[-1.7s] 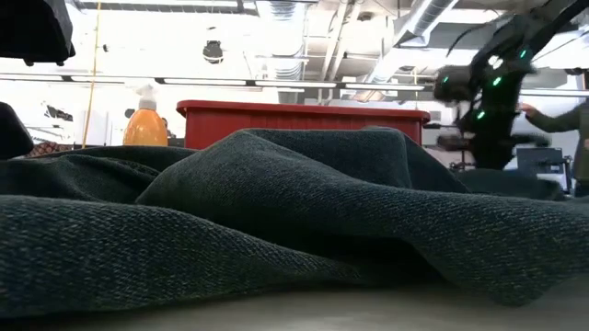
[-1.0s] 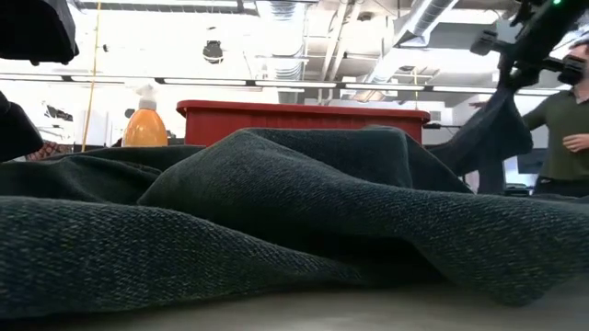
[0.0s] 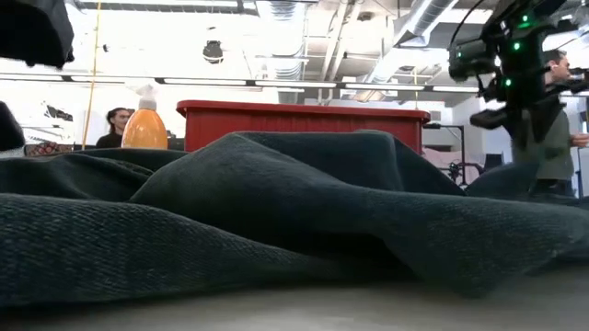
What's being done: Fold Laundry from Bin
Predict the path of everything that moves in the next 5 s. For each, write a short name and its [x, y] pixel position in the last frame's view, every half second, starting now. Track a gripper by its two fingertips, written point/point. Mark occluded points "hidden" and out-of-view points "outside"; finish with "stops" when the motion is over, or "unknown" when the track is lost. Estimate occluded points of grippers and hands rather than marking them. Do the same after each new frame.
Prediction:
dark blue jeans: [274, 219] [274, 219] [275, 220] [276, 222] [276, 223] [276, 225] [276, 226] [272, 216] [253, 174] [252, 159] [260, 173]
left gripper: outside [118, 149]/[107, 149] [129, 163]/[126, 162] [147, 186]/[158, 183] [145, 184]/[165, 180] [130, 165]/[155, 161] [115, 147]/[145, 143] [102, 122]/[119, 116] [127, 38]/[134, 34] [133, 37]/[143, 32] [132, 85]/[143, 79]
right gripper: [520, 151]/[539, 143] [490, 128]/[507, 124] [473, 133]/[490, 132] [464, 156]/[482, 158] [458, 169]/[475, 171] [453, 176]/[466, 177] [449, 182]/[458, 182] [430, 132]/[436, 134] [439, 90]/[443, 92] [482, 81]/[487, 83] [500, 86]/[506, 89]

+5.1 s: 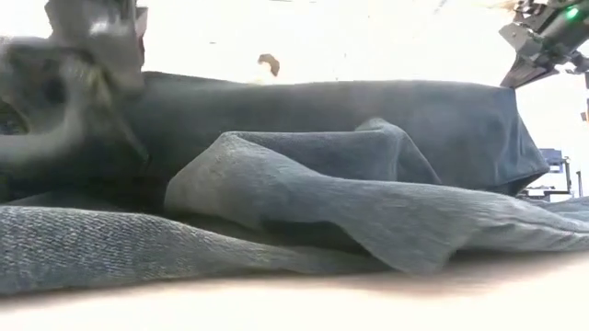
dark blue jeans: [262, 177] [276, 199] [290, 221] [290, 208] [287, 206] stops
left gripper: [132, 96]/[143, 90] [89, 170]/[104, 164] [46, 244]/[64, 237] outside outside outside outside outside outside outside outside
right gripper: [502, 87]/[508, 90] [540, 120]/[547, 121] [578, 152]/[586, 152] [469, 93]/[481, 95] [442, 156]/[462, 156] [451, 177]/[464, 177] [504, 143]/[514, 144] [542, 118]/[550, 119] [517, 126]/[532, 125] [504, 167]/[524, 165] [514, 173]/[533, 171]

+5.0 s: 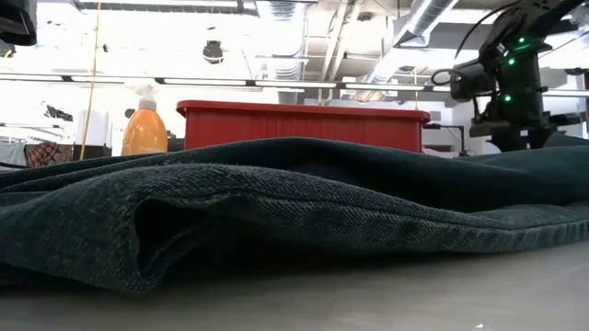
dark blue jeans: [285, 210] [285, 210] [287, 209] [290, 207] [284, 212] [280, 213] [277, 213] [276, 213] [276, 213] [273, 210] [264, 197]
right gripper: [514, 173]/[533, 171] [509, 184]/[525, 182] [511, 156]/[518, 156] [545, 102]/[551, 104] [572, 113]/[580, 113] [551, 87]/[565, 89] [504, 90]/[514, 93] [490, 140]/[498, 138] [505, 160]/[518, 156] [530, 165]/[544, 162] [535, 152]/[548, 152]

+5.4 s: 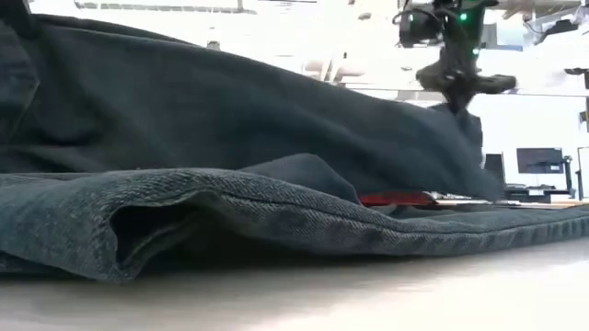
dark blue jeans: [244, 164] [258, 184] [274, 213] [272, 191] [269, 201] [264, 210] [240, 188] [249, 180] [249, 198] [248, 211] [239, 207]
left gripper: [28, 39]/[37, 33] [0, 78]/[7, 74] outside outside outside outside outside outside outside outside outside
right gripper: [454, 114]/[460, 114] [493, 114]/[500, 114] [514, 132]/[521, 132] [521, 116]/[528, 116] [521, 124]/[540, 120] [512, 145]/[536, 139] [497, 186]/[510, 183] [508, 199]/[520, 196] [489, 200]/[501, 198] [475, 202]/[484, 200] [472, 177]/[480, 177]

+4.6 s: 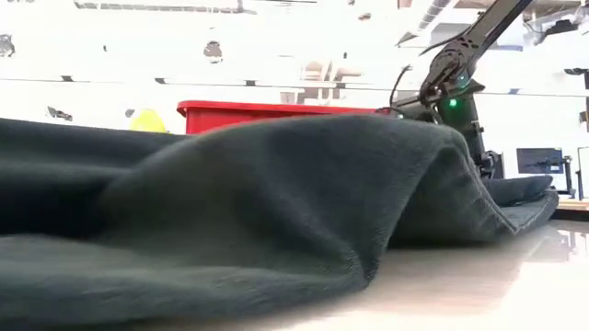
dark blue jeans: [248, 213] [238, 207] [235, 207] [235, 207] [235, 208] [235, 210] [235, 210] [235, 177] [247, 179] [259, 182] [267, 184]
right gripper: [473, 202]/[481, 200] [466, 157]/[477, 158] [424, 85]/[441, 90] [354, 123]/[362, 124] [350, 152]/[358, 157] [353, 167]/[369, 175] [357, 175]/[371, 184] [361, 121]/[368, 125] [404, 114]/[415, 119] [446, 107]/[462, 112] [492, 87]/[516, 101]

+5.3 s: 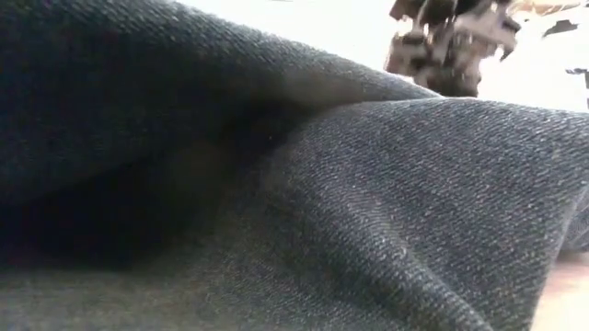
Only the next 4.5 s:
dark blue jeans: [267, 186] [273, 197] [276, 204] [276, 204] [276, 205] [276, 206] [276, 204] [276, 204] [285, 184] [272, 181]
right gripper: [433, 124]/[451, 129] [415, 121]/[428, 128] [405, 119]/[415, 126] [408, 118]/[418, 125] [415, 126]/[428, 134] [423, 144]/[446, 151] [424, 169]/[451, 174] [420, 186]/[440, 186] outside outside

